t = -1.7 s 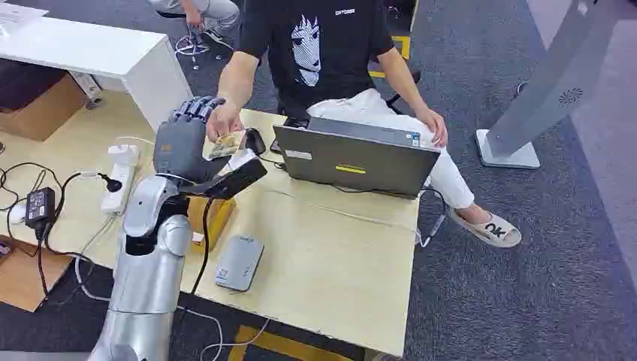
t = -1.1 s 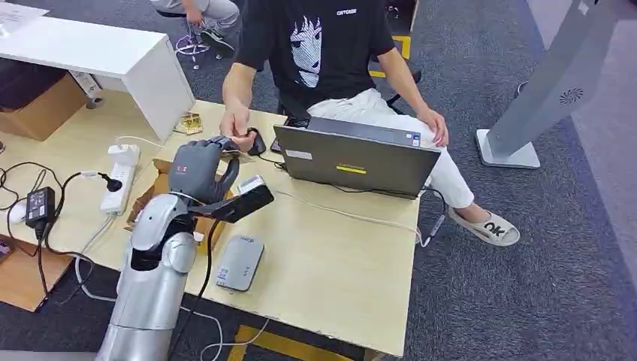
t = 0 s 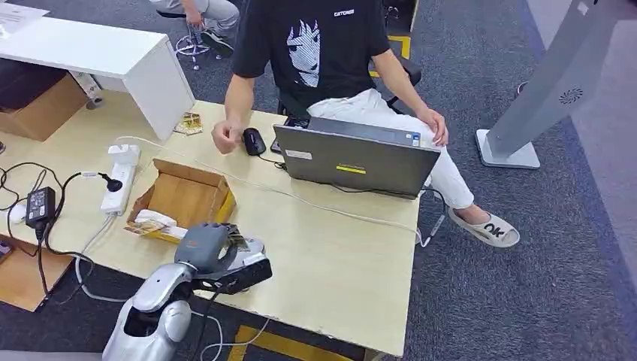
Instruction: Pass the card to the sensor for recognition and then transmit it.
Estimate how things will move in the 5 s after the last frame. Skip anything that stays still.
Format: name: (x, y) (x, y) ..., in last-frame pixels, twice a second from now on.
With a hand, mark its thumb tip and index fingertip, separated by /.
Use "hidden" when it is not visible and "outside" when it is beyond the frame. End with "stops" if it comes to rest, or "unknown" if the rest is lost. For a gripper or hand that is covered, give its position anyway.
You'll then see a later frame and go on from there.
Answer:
gold picture card: (234, 237) (231, 243) (224, 233) (204, 170) (191, 138) (160, 96) (209, 122) (236, 165) stops
robot hand: (235, 245)/(234, 228) (231, 251)/(229, 234) (223, 240)/(221, 223) (201, 175)/(199, 157) (190, 147)/(186, 127) (162, 114)/(156, 87) (170, 162)/(143, 94) (164, 215)/(133, 142) (159, 248)/(140, 180) (160, 252)/(143, 190) (162, 256)/(147, 199)
human hand on the left: (232, 140)/(226, 150) (234, 141)/(227, 151) (235, 142)/(228, 152) (226, 139)/(218, 147) (192, 130)/(178, 131) (165, 94)/(152, 103) (206, 116)/(201, 126) (230, 157)/(225, 166) (216, 162)/(199, 170) (211, 168)/(190, 174) (214, 170)/(194, 177)

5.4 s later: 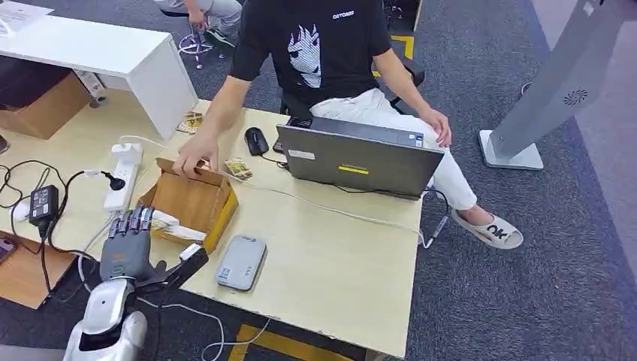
gold picture card: (155, 226) (156, 227) (157, 229) hidden hidden hidden hidden hidden (182, 235) (182, 235) (173, 244)
gold picture card: (158, 226) (159, 227) (160, 228) hidden hidden hidden hidden hidden (185, 233) (185, 233) (167, 203)
robot hand: (163, 262)/(151, 208) (163, 250)/(159, 218) (162, 243)/(159, 228) (178, 246)/(177, 215) (182, 247)/(180, 192) (182, 247)/(179, 192) (183, 244)/(181, 201) (185, 241)/(183, 215) (186, 239)/(185, 223) (186, 239)/(185, 223) (168, 211)/(166, 194)

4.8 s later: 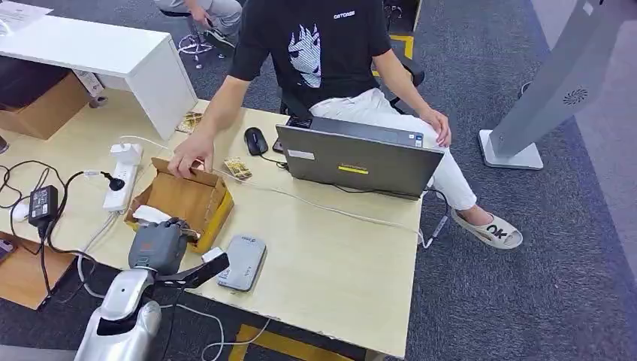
gold picture card: (182, 235) (156, 263) (150, 268) (150, 268) (150, 268) (151, 269) (122, 231) (163, 216) (167, 222) (169, 225) hidden
gold picture card: (185, 233) (130, 144) (131, 182) (152, 257) (189, 356) (143, 342) stops
robot hand: (186, 239)/(185, 223) (131, 155)/(128, 135) (126, 147)/(118, 102) (134, 156)/(121, 87) (136, 161)/(125, 91) (140, 171)/(129, 102) (142, 173)/(131, 104) (139, 169)/(128, 103) (146, 168)/(137, 101) (151, 171)/(144, 105) (130, 179)/(108, 109)
human hand on the left: (209, 171)/(188, 178) (210, 167)/(190, 175) (178, 150)/(163, 157) (144, 145)/(134, 153) (136, 206)/(123, 220) (160, 262)/(135, 277) (131, 219)/(118, 228) (168, 209)/(154, 215) (174, 219)/(161, 227) (176, 215)/(156, 227) (162, 126)/(151, 132)

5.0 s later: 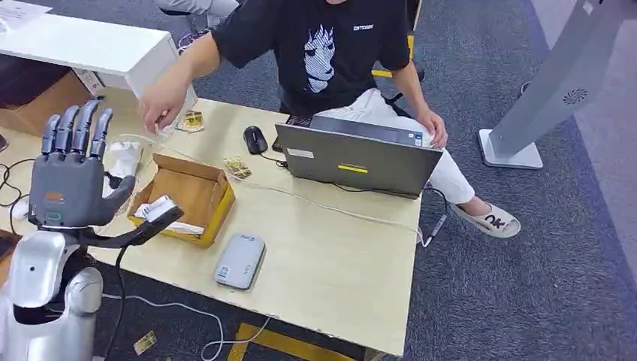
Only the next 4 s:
gold picture card: (190, 123) (188, 123) (170, 115) (153, 187) (146, 215) (146, 220) stops
robot hand: (130, 179)/(108, 109) (72, 185)/(2, 114) outside outside outside outside outside outside outside
human hand on the left: (162, 126)/(151, 132) (193, 122)/(181, 125) (172, 107)/(166, 116) (144, 175)/(138, 181) (136, 206)/(129, 214) (135, 210)/(130, 219) (143, 206)/(136, 214) (155, 165)/(142, 172) (252, 100)/(245, 105)

